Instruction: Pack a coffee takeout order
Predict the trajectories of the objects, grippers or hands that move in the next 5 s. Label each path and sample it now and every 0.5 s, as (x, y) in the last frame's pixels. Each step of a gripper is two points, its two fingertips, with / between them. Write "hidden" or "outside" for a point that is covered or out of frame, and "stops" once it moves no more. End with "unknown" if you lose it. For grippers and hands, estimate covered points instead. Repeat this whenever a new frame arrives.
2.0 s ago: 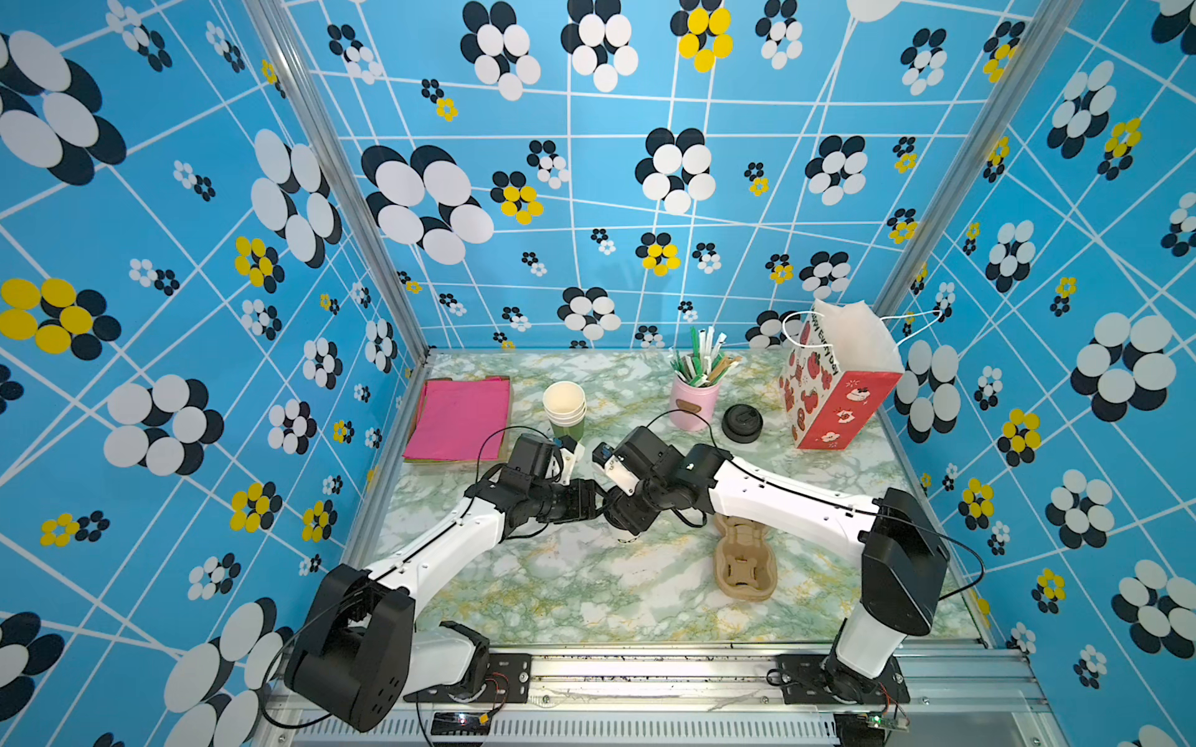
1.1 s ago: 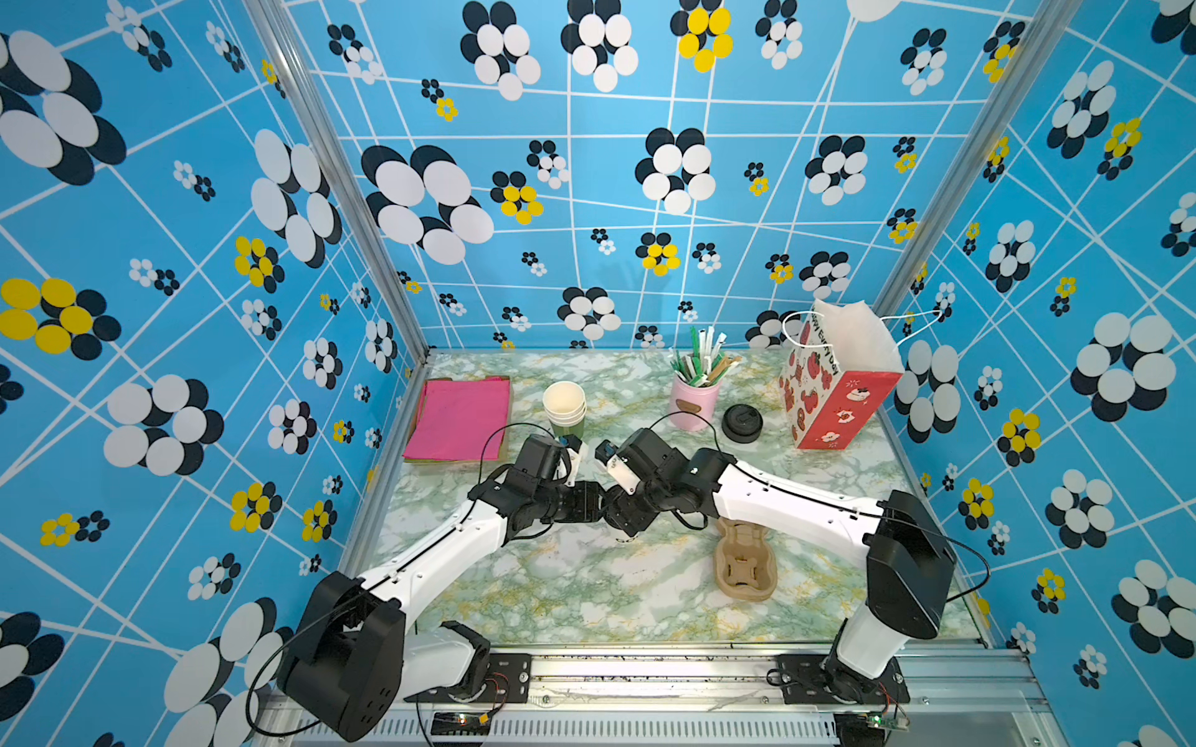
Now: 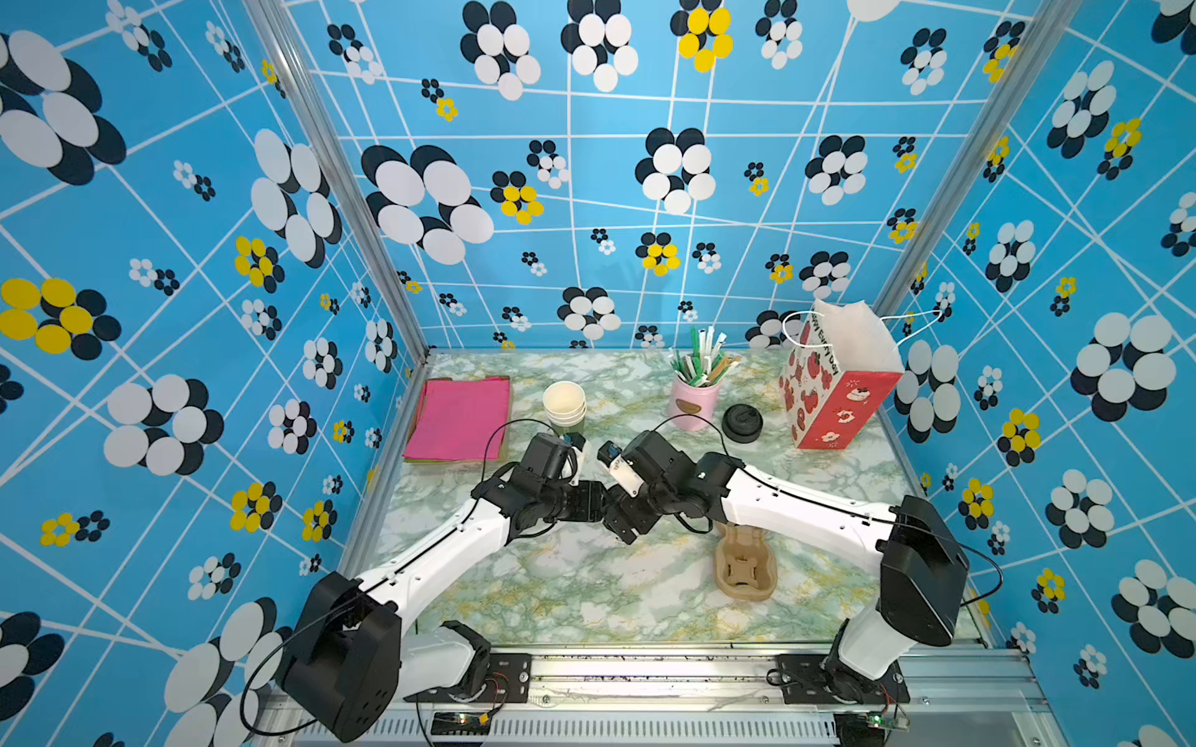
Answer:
robot's right gripper: (607, 524)/(639, 489) (619, 515)/(653, 482) (634, 513)/(670, 483) (633, 511)/(669, 482) (629, 512)/(666, 486) (626, 510)/(663, 485) (623, 492)/(659, 469) (635, 478)/(669, 459) (639, 480)/(661, 469) (637, 483)/(657, 473) (636, 493)/(655, 481)

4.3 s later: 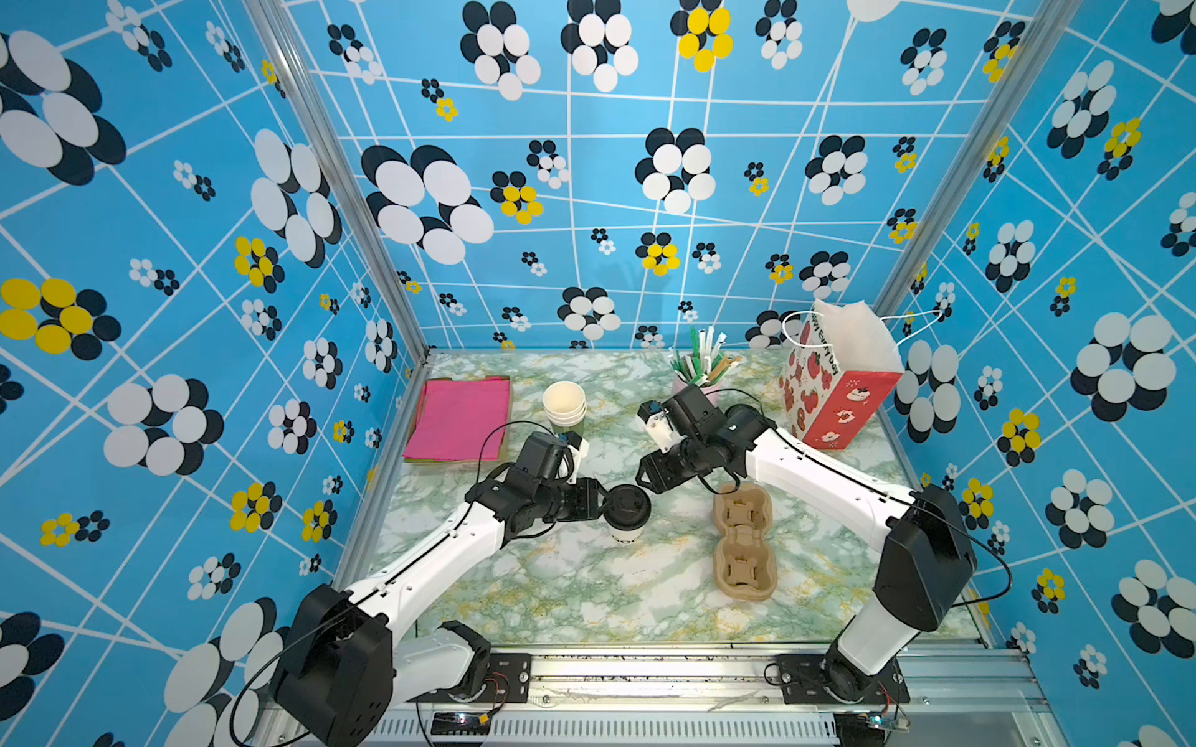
robot's left gripper: (598, 498)/(614, 497) (598, 500)/(614, 498) (600, 501)/(613, 501) (602, 500)/(614, 500) (601, 498)/(614, 498) (597, 492)/(619, 492) (562, 468)/(600, 469) (547, 474)/(588, 476) stops
robot's right gripper: (637, 481)/(658, 471) (637, 488)/(656, 478) (636, 494)/(655, 482) (636, 495)/(654, 483) (634, 495)/(654, 482) (628, 492)/(651, 476) (630, 502)/(652, 462) (633, 521)/(636, 473) (629, 523)/(629, 476) (623, 527)/(622, 486) (622, 526)/(621, 489)

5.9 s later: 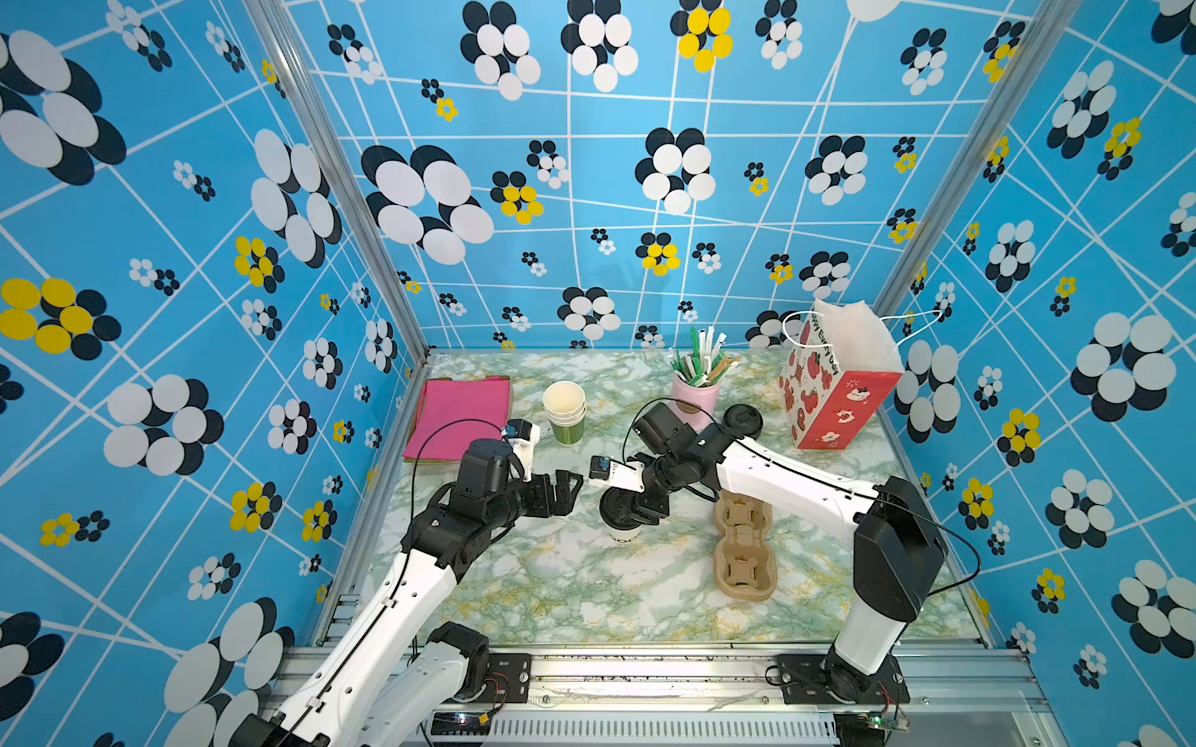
white paper cup with black lid: (622, 512) (634, 474) (634, 444) stops
robot's right gripper: (620, 521)/(621, 488) (628, 480)/(636, 451) (625, 445)/(639, 421) (629, 443)/(644, 419) (628, 443)/(645, 415) (623, 435)/(643, 404) (672, 362)/(713, 330) (807, 299)/(857, 292) (822, 327)/(851, 323) (824, 332)/(829, 331) (833, 327)/(834, 327)

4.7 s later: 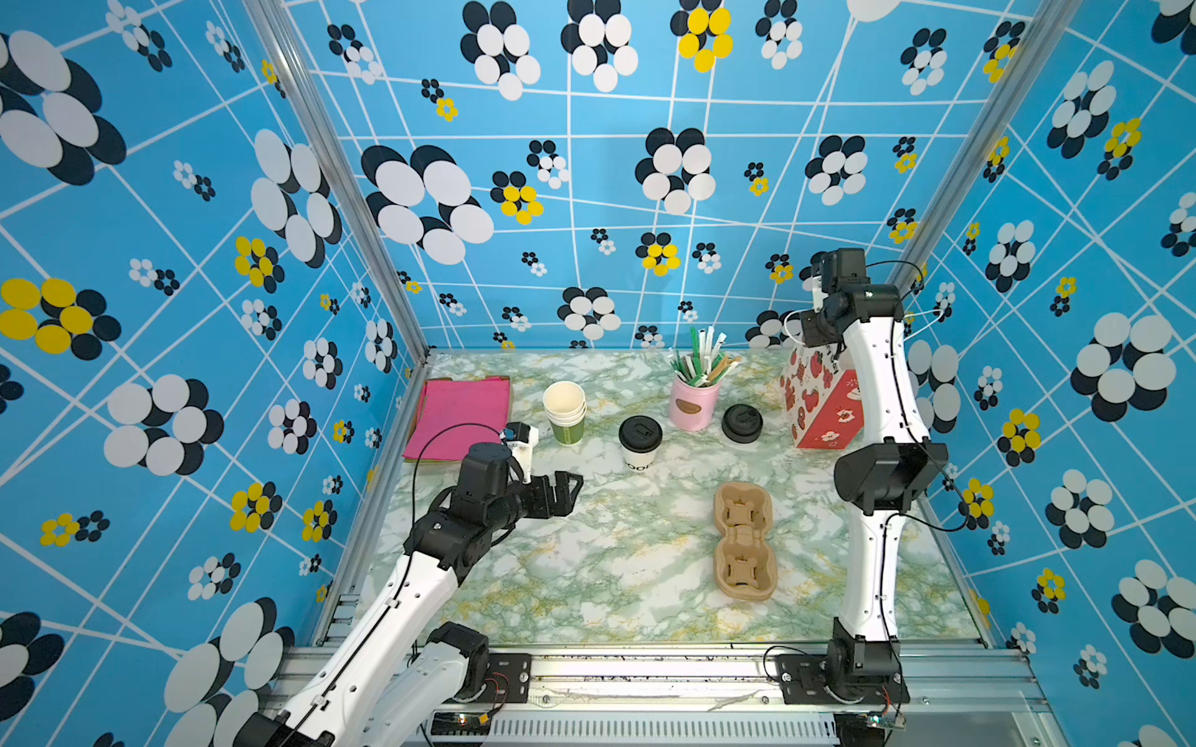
red and white patterned paper bag: (837, 375) (832, 362) (792, 339) (753, 315) (683, 351) (629, 421) (626, 460) (616, 477) (606, 493) stops
robot's left gripper: (540, 476)/(581, 477) (541, 476)/(582, 476) (540, 475)/(581, 475) (538, 477)/(579, 477) (529, 465)/(573, 466) (489, 456)/(538, 454) (481, 455)/(531, 451) (482, 456)/(532, 452) (483, 457)/(532, 453) (474, 447)/(527, 445) (483, 405)/(537, 422)
robot's right gripper: (826, 331)/(827, 331) (845, 313)/(846, 313) (824, 277)/(826, 276) (782, 273)/(784, 272) (692, 315)/(694, 314) (634, 375)/(635, 374) (614, 419)/(616, 418) (601, 435)/(602, 433) (575, 459)/(582, 451) (549, 465)/(579, 433) (561, 452)/(600, 403)

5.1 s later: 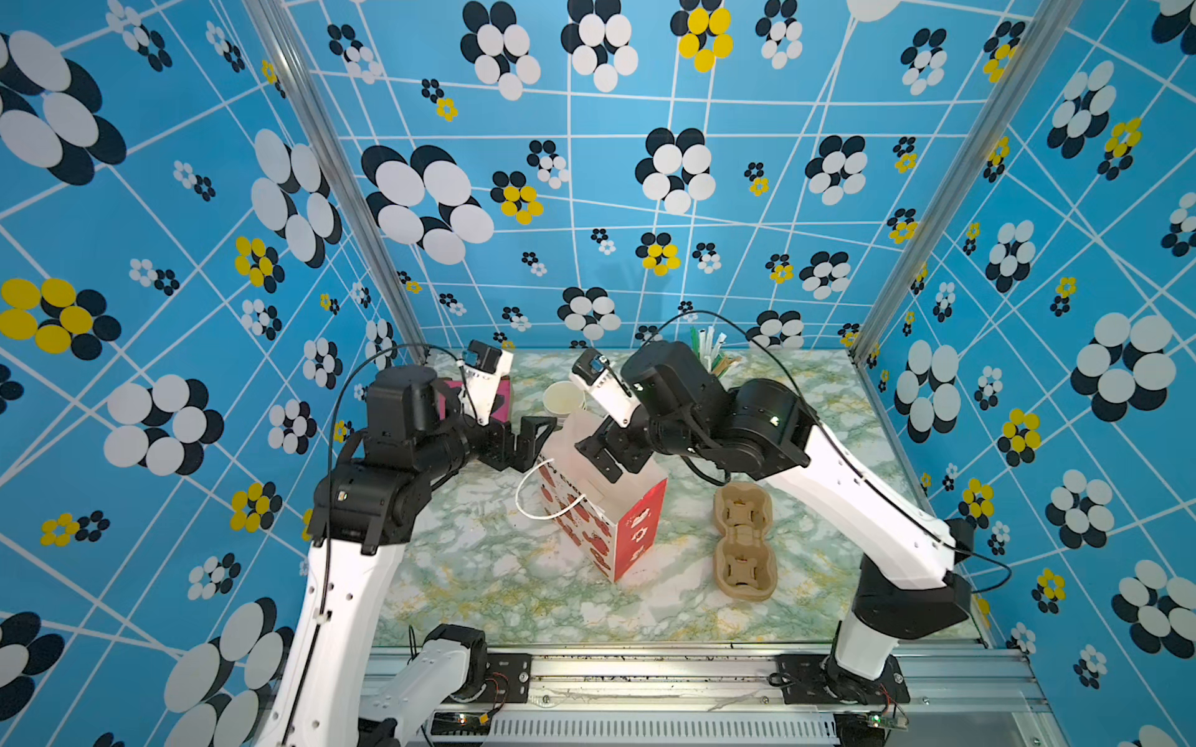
red and white patterned paper bag: (602, 495) (598, 491) (595, 488) (590, 477) stops
brown cardboard cup carrier: (744, 540) (744, 540) (744, 540) (744, 540) (744, 540) (744, 540) (744, 540) (744, 539) (746, 527) (749, 499) (746, 433)
robot's left gripper: (506, 399)/(555, 421) (543, 416)/(578, 434) (551, 416)/(557, 419) (542, 415)/(543, 415) stops
robot's right gripper: (580, 446)/(619, 397) (670, 444)/(717, 409) (672, 460)/(718, 432) (700, 469)/(749, 457) (721, 510)/(768, 511) (729, 525)/(757, 526) (732, 530)/(752, 531) (735, 532)/(751, 532) (738, 527)/(751, 527) (742, 499)/(755, 498) (734, 430)/(747, 427)

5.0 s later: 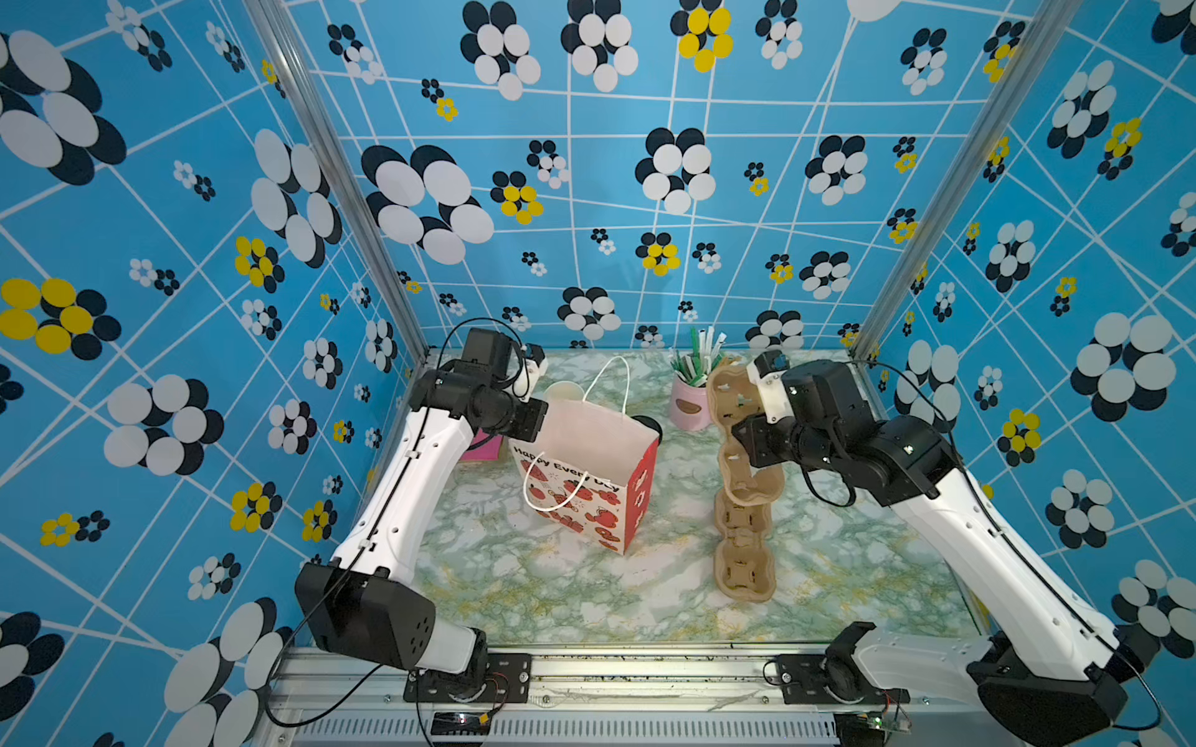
brown cardboard cup carrier: (746, 433) (671, 364) (613, 384) (595, 400) (592, 417) (591, 431) (590, 437) (589, 439) (590, 443) (589, 451) (589, 454)
robot's right gripper: (734, 430)/(747, 427) (661, 364)/(671, 359) (599, 389)/(607, 381) (588, 403)/(595, 394) (592, 427)/(599, 417) (593, 440)/(600, 430) (584, 448)/(590, 438) (584, 458)/(589, 448) (585, 459)/(590, 448) (586, 469)/(591, 456) (587, 469)/(591, 456)

